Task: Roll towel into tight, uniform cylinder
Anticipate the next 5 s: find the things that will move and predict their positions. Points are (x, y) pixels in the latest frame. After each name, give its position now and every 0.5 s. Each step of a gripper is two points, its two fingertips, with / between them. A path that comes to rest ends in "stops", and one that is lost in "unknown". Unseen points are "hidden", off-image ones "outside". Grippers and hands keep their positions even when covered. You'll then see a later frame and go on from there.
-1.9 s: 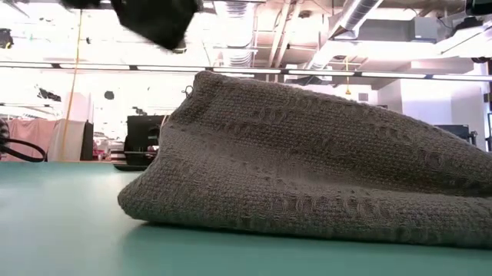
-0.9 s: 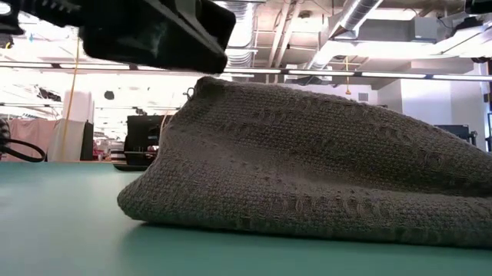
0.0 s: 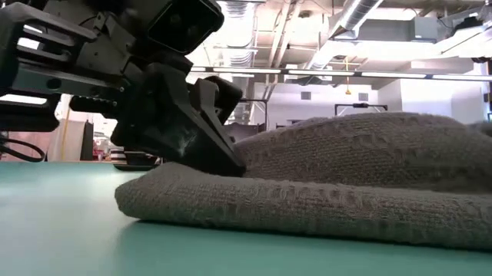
grey woven towel: (327, 187) (326, 199) (327, 198) (328, 197) (328, 198) (326, 199) (326, 198) (327, 196) (327, 196) (334, 195) (340, 193)
robot's left gripper: (245, 148)/(245, 148) (238, 161)/(238, 161) (231, 170)/(231, 170) (237, 173)/(237, 173) (236, 175)/(236, 175) (234, 175)/(233, 175) (153, 99)/(153, 99) (144, 96)/(89, 123) (203, 133)/(150, 179) (234, 143)/(188, 185) (209, 167)/(203, 171)

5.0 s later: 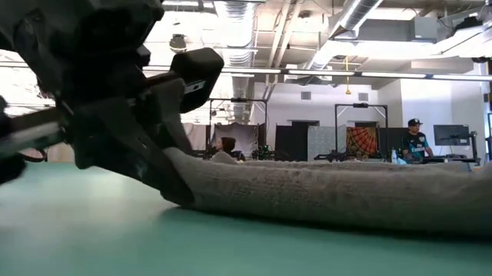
grey woven towel: (340, 193) (345, 172) (350, 150) (354, 139) (358, 168) (362, 188) (366, 189) (366, 189) (366, 189) (366, 189) (382, 196)
robot's left gripper: (209, 167)/(203, 171) (227, 92)/(226, 92) (219, 53)/(219, 52) (222, 75)/(221, 73) (236, 126)/(235, 125) (244, 185)/(243, 185) (241, 162)/(227, 151) (248, 53)/(213, 37) (290, 81)/(289, 81) (298, 78)/(298, 78) (337, 169)/(337, 169)

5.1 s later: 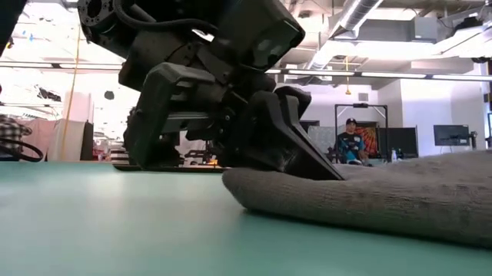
grey woven towel: (386, 197) (395, 192) (395, 192) (391, 198) (394, 194) (394, 194) (392, 196) (391, 197) (394, 195) stops

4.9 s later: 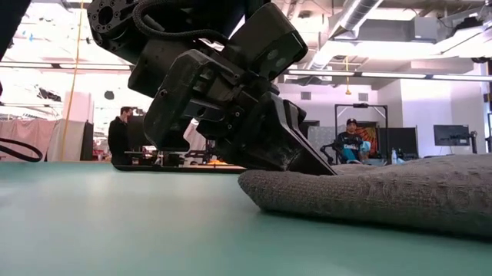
grey woven towel: (391, 193) (391, 190) (393, 188) (398, 189) (398, 188) (399, 183) (401, 184) (404, 185) (404, 185) (394, 184) (369, 179)
robot's left gripper: (332, 175)/(332, 175) (332, 175)/(332, 175) (352, 62)/(352, 62) (391, 87)/(391, 87) (383, 174)/(383, 174) (358, 195)/(358, 195) (363, 153)/(363, 153) (364, 112)/(364, 112) (374, 140)/(374, 140) (344, 200)/(344, 200) (277, 211)/(277, 211)

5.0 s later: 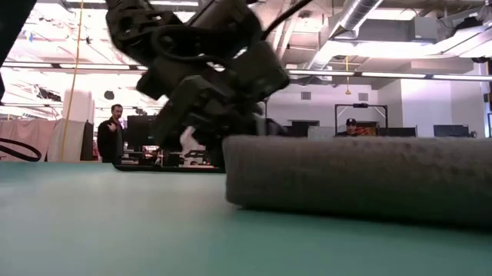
grey woven towel: (369, 179) (372, 172) (374, 146) (374, 152) (373, 157) (372, 163) (370, 167) (365, 170) (360, 172) (356, 171) (355, 172)
robot's left gripper: (277, 211)/(277, 211) (265, 197)/(265, 197) (266, 195)/(266, 195) (268, 193)/(268, 193) (272, 147)/(272, 147) (273, 84)/(273, 84) (296, 126)/(296, 126) (305, 189)/(305, 189) (268, 195)/(268, 195) (253, 200)/(253, 200) (248, 190)/(248, 190)

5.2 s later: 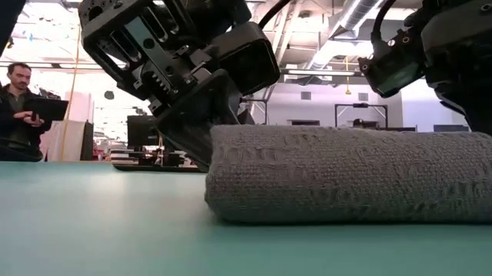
grey woven towel: (357, 176) (360, 164) (354, 165) (349, 166) (355, 178) (366, 175) (366, 174) (360, 176) (352, 179) (348, 167) (346, 159)
robot's left gripper: (242, 191)/(242, 191) (245, 15)/(245, 15) (315, 74)/(315, 74) (307, 88)/(307, 88) (301, 171)/(301, 171) (287, 191)/(287, 191) (272, 200)/(272, 200) (270, 200)/(270, 200) (268, 200)/(268, 200) (261, 197)/(261, 197) (242, 184)/(242, 184)
robot's right gripper: outside outside (490, 189)/(489, 189) (469, 188)/(469, 187) (460, 187)/(460, 186) outside/(483, 95) outside/(476, 104) outside/(465, 124) outside/(452, 187) outside (471, 79)/(469, 80)

